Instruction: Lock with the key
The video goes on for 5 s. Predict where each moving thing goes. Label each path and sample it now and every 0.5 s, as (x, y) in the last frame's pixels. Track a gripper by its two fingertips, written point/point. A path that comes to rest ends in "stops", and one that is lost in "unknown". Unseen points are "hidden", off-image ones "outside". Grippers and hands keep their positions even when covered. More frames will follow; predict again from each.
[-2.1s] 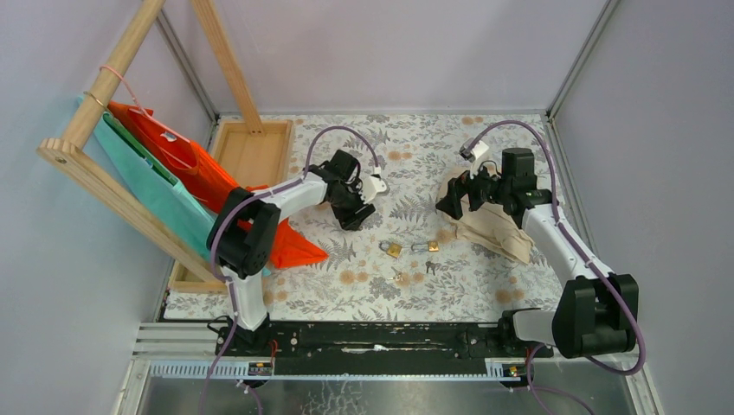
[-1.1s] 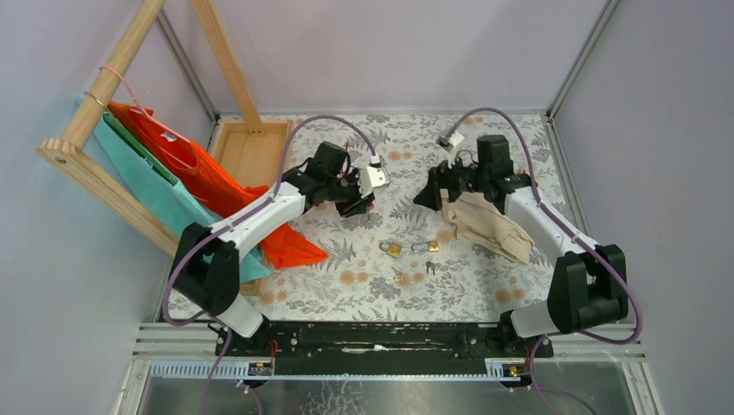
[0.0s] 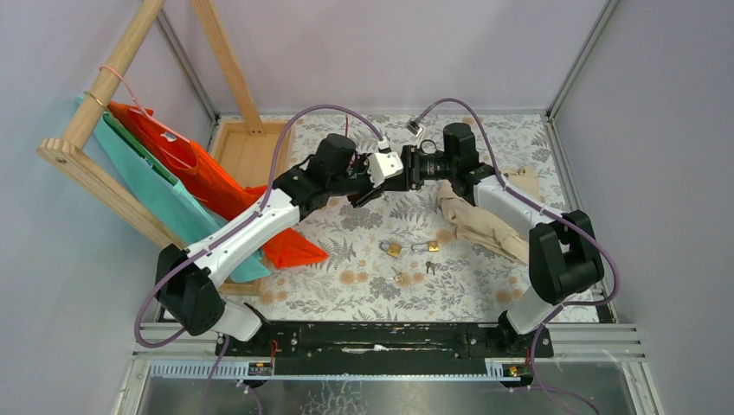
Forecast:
red cable lock: (358, 167) (358, 168) (372, 177) (384, 173) (384, 162) (384, 164) (384, 165) (384, 167) (383, 170) (381, 178) (383, 189)
robot's left gripper: (378, 185)/(382, 195) (378, 185)/(382, 195) (364, 171)/(377, 195) (338, 142)/(359, 159) (330, 141)/(351, 144) (337, 135)/(355, 135) (345, 128)/(355, 128) (347, 135)/(356, 135) (356, 137)/(358, 137) (367, 153)/(367, 153) (377, 172)/(377, 172)
robot's right gripper: (377, 187)/(381, 186) (378, 189)/(381, 188) (395, 194)/(397, 190) (413, 188)/(416, 185) (411, 184)/(413, 181) (410, 186)/(412, 184) (410, 187)/(412, 185) (410, 188)/(412, 186) (410, 188)/(412, 186) (412, 195)/(414, 192) (413, 198)/(414, 195)

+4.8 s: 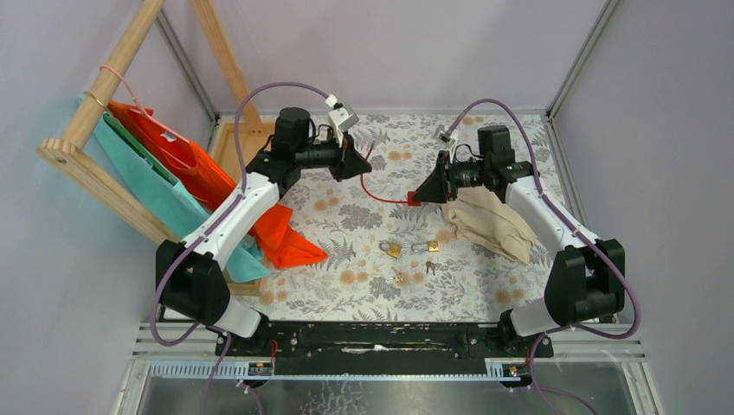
red cable lock: (383, 189) (384, 188) (385, 180) (383, 177) (387, 171) (391, 164) (393, 158) (393, 156) (389, 157) (388, 160) (386, 167)
robot's left gripper: (373, 167)/(373, 168) (378, 171)/(379, 171) (378, 156)/(378, 156) (384, 142)/(384, 142) (387, 131)/(387, 131) (396, 127)/(396, 127) (399, 122)/(399, 122) (400, 122)/(400, 122) (392, 123)/(392, 123) (383, 132)/(385, 133) (372, 140)/(381, 150)
robot's right gripper: (413, 197)/(414, 194) (413, 199)/(414, 195) (413, 206)/(414, 202) (411, 206)/(413, 198) (406, 211)/(410, 195) (402, 204)/(406, 189) (403, 210)/(404, 198) (403, 208)/(403, 201) (404, 210)/(404, 206) (408, 207)/(408, 202) (410, 214)/(410, 209)

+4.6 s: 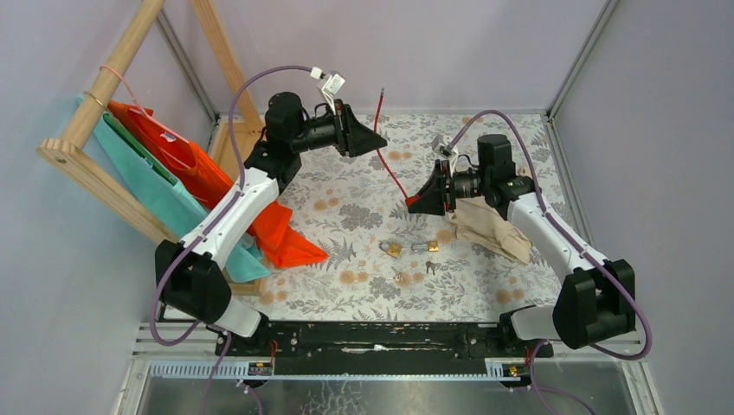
red cable lock: (388, 160) (386, 169) (384, 175) (386, 169) (389, 147) (391, 146) (394, 146) (395, 149) (391, 150) stops
robot's left gripper: (381, 136)/(386, 139) (372, 140)/(381, 150) (374, 127)/(382, 136) (364, 139)/(380, 151) (374, 152)/(391, 152) (392, 160)/(399, 158) (405, 162)/(405, 162) stops

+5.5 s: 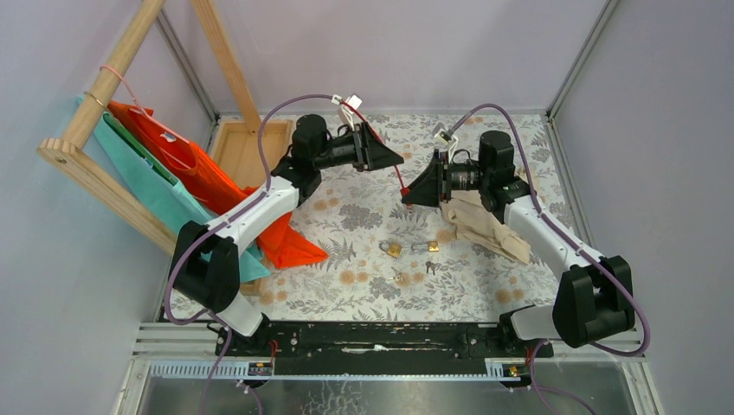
red cable lock: (383, 146) (385, 146) (385, 148) (385, 150) (385, 150) (394, 145) (400, 154) (398, 176) (392, 191) (393, 191) (404, 180)
robot's left gripper: (398, 158)/(403, 158) (404, 162)/(404, 162) (405, 158)/(405, 158) (404, 160)/(404, 160) (401, 160)/(402, 159) (374, 147)/(380, 150) (337, 159)/(348, 171) (336, 159)/(346, 172) (353, 188)/(356, 192) (355, 196)/(355, 196) (386, 178)/(386, 178)
robot's right gripper: (402, 198)/(403, 192) (403, 200)/(405, 194) (402, 202)/(403, 194) (402, 203)/(403, 196) (403, 202)/(404, 196) (414, 196)/(415, 190) (428, 195)/(432, 185) (435, 206)/(438, 194) (432, 216)/(434, 203) (432, 216)/(434, 203) (418, 204)/(421, 194)

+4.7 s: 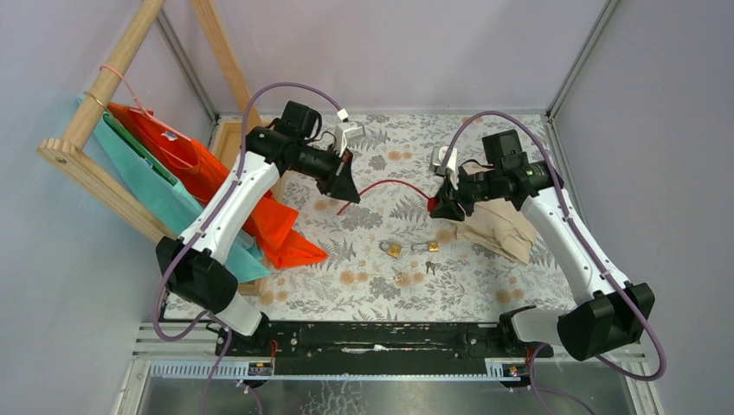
red cable lock: (393, 190) (410, 174) (414, 170) (412, 169) (412, 169) (414, 166) (415, 168) (416, 170) (412, 168) (403, 166) (397, 165)
robot's left gripper: (361, 200)/(361, 200) (398, 163)/(398, 163) (416, 158)/(416, 158) (417, 159)/(417, 159) (416, 160)/(416, 160) (414, 160)/(414, 160) (413, 164)/(413, 164) (415, 170)/(415, 170) (414, 178)/(415, 179) (413, 185)/(414, 185) (405, 180)/(405, 180)
robot's right gripper: (431, 214)/(432, 202) (413, 201)/(416, 192) (403, 202)/(406, 195) (399, 199)/(401, 193) (398, 198)/(400, 193) (403, 198)/(405, 193) (405, 199)/(407, 195) (407, 201)/(410, 197) (409, 197)/(413, 192) (407, 198)/(412, 192) (406, 196)/(413, 186)

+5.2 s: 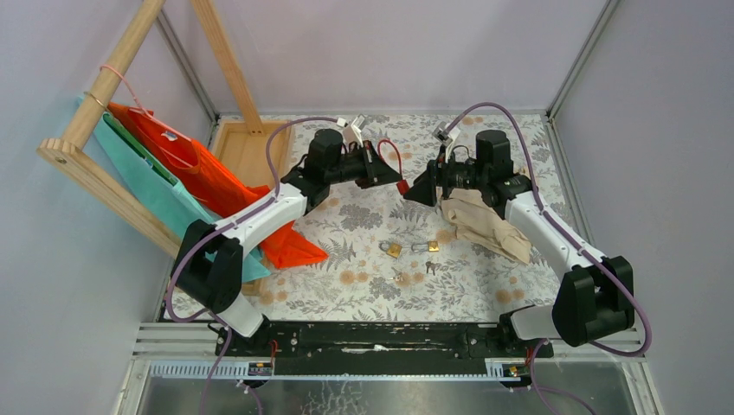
red cable lock: (393, 165) (395, 166) (393, 166) (393, 169) (393, 171) (390, 171) (380, 167) stops
robot's left gripper: (401, 177)/(401, 177) (403, 177)/(403, 177) (402, 179)/(404, 178) (401, 186)/(409, 182) (405, 191)/(409, 188) (401, 188)/(403, 185) (392, 180)/(394, 177) stops
robot's right gripper: (404, 195)/(414, 182) (400, 196)/(408, 186) (401, 196)/(406, 191) (402, 197)/(407, 191) (402, 199)/(408, 193) (400, 200)/(410, 188) (395, 197)/(403, 187) (394, 193)/(399, 188) stops

